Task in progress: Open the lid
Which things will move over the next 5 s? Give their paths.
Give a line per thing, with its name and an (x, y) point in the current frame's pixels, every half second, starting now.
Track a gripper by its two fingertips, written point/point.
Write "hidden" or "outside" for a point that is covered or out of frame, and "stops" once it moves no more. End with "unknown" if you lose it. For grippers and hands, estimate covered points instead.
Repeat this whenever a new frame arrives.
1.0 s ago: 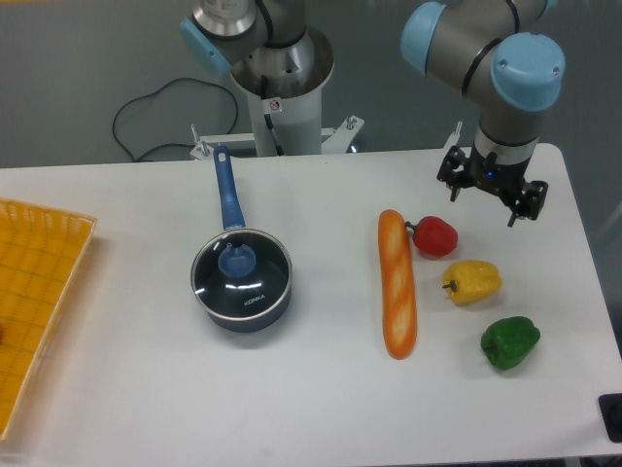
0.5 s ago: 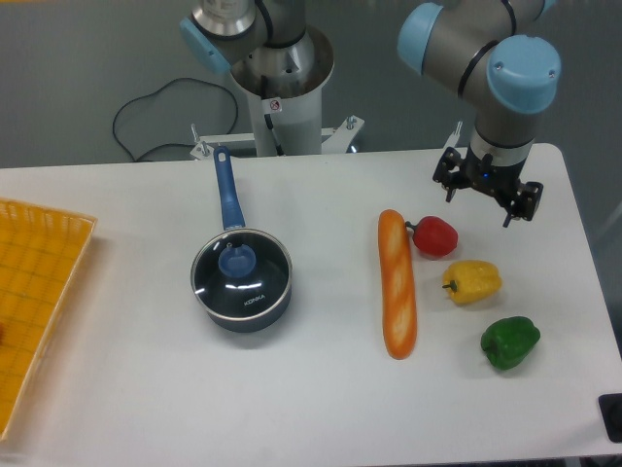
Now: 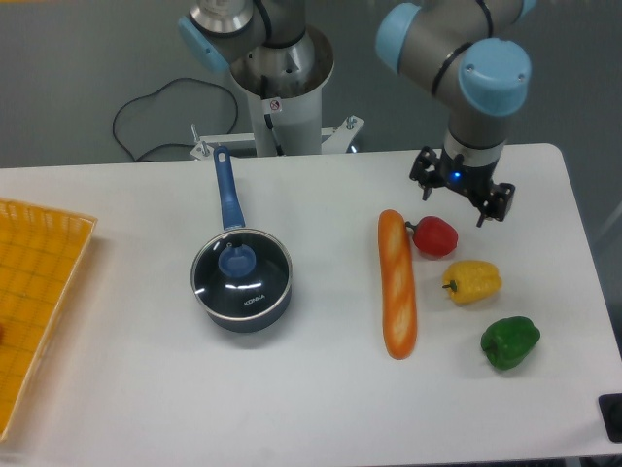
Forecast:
gripper: (480, 221)/(430, 197) (425, 221)/(377, 197) (381, 218)/(332, 198) (317, 226)/(268, 209) (297, 228)/(248, 213) (287, 238)/(238, 224) (275, 249)/(226, 235) (263, 253)/(214, 240) (263, 261)/(213, 248) (266, 264)/(217, 251) (268, 268)/(219, 255)

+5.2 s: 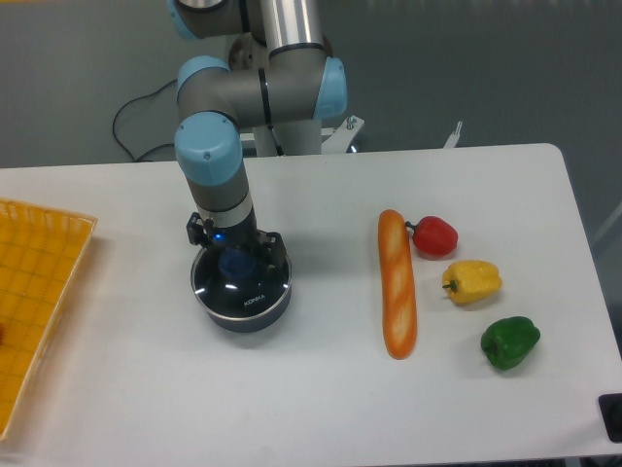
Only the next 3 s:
glass lid with blue knob: (241, 273) (243, 274) (245, 275) (247, 276) (257, 275) (290, 269) (321, 262)
gripper: (268, 269)/(219, 256) (261, 271)/(227, 262) (255, 270)/(233, 264) (256, 270)/(236, 265) (267, 268)/(247, 264) (300, 262)/(279, 257) (334, 253)/(313, 248)

